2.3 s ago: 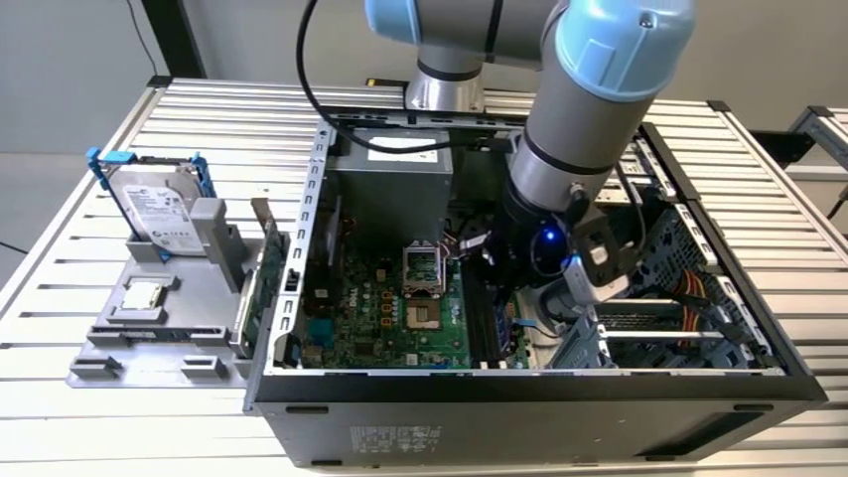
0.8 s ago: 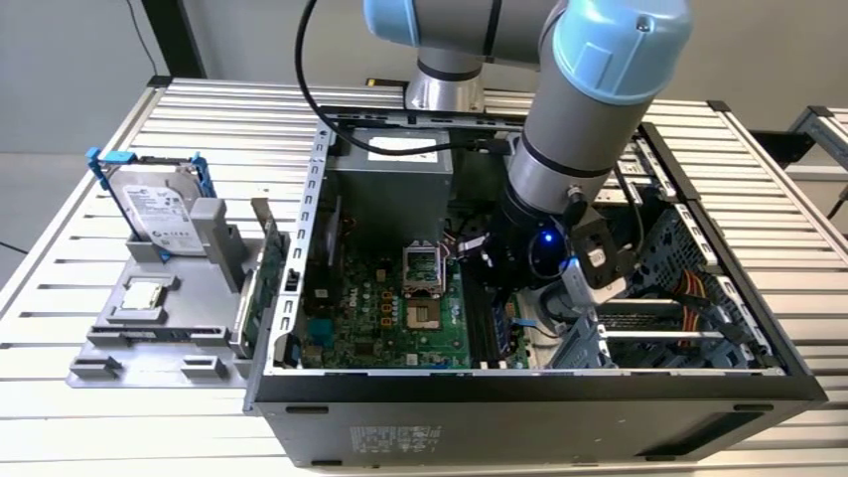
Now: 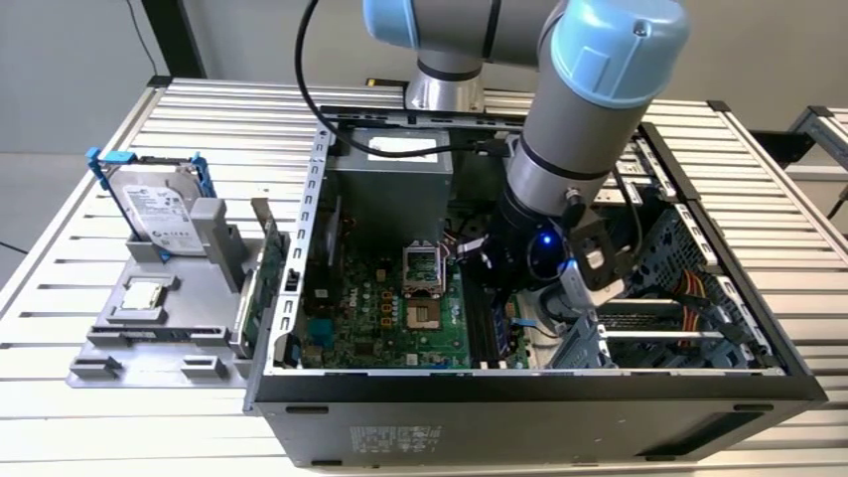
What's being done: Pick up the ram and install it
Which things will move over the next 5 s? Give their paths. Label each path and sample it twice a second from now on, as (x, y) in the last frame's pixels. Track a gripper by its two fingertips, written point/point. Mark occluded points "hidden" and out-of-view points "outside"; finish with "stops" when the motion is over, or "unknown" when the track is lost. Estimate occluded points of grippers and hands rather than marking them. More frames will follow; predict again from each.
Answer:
gripper: (496, 302)/(496, 302) (495, 301)/(495, 301) (495, 301)/(495, 301) (495, 301)/(495, 301) (495, 301)/(495, 301) (495, 302)/(495, 302) (494, 303)/(494, 303) (494, 303)/(494, 303) (532, 299)/(461, 295) (533, 297)/(462, 293) (537, 289)/(464, 285)

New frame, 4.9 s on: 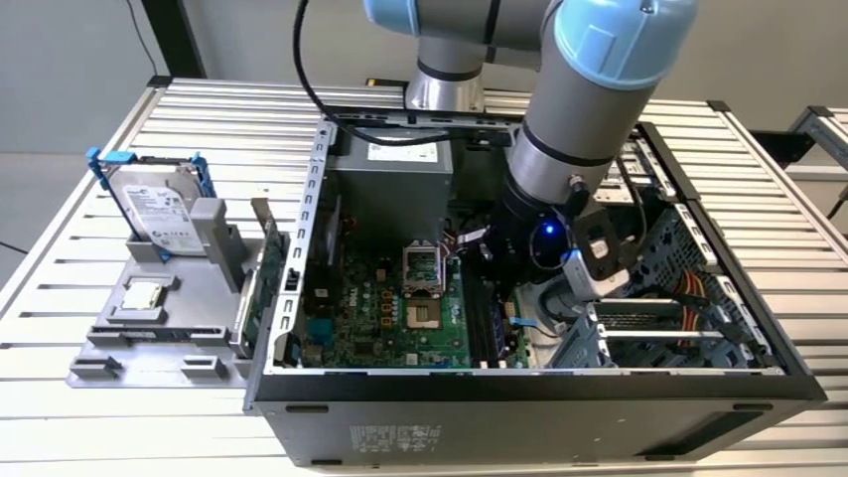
gripper: (536, 291)/(464, 286) (540, 283)/(466, 278) (501, 287)/(501, 287) stops

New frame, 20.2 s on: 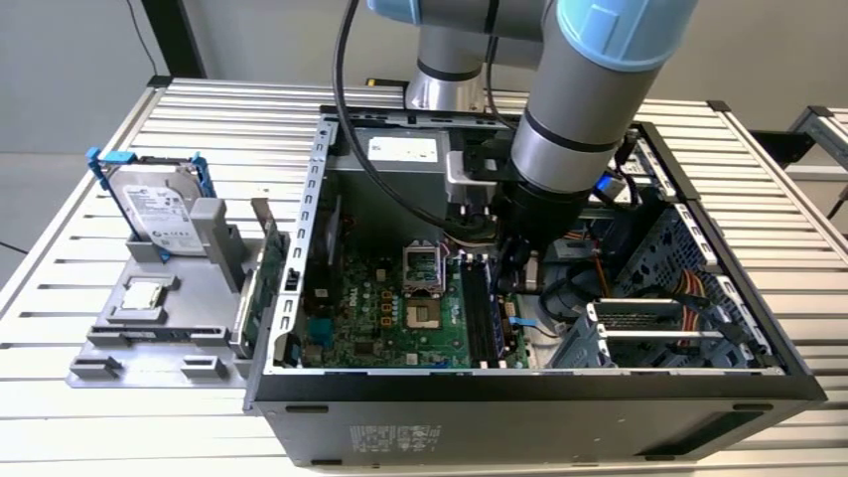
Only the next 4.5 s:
gripper: (499, 290)/(499, 290) (498, 293)/(498, 293) (497, 296)/(497, 296) (496, 299)/(496, 299) (496, 299)/(496, 299) (496, 298)/(496, 298) (499, 290)/(499, 290) (502, 282)/(502, 282) (503, 278)/(503, 278) (508, 265)/(508, 265)

